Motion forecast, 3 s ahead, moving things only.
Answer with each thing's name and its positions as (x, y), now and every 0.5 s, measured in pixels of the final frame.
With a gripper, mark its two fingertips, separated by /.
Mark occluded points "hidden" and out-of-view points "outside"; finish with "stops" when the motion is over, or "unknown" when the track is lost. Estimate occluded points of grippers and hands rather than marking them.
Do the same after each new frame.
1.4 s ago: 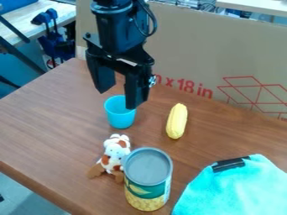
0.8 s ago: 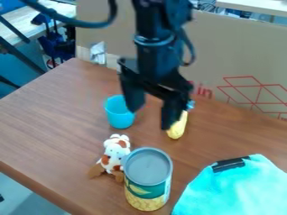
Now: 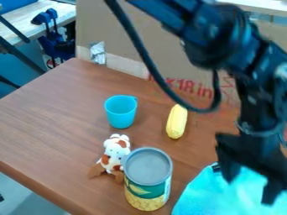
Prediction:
turquoise folded towel: (243, 205) (243, 205) (255, 196) (272, 173) (264, 161) (235, 159) (222, 163)
black robot gripper: (229, 182)/(267, 204) (234, 206)/(275, 213) (246, 200)/(283, 213) (262, 175)/(285, 194) (252, 163)/(276, 180) (223, 153)/(252, 169) (212, 139)/(242, 154)

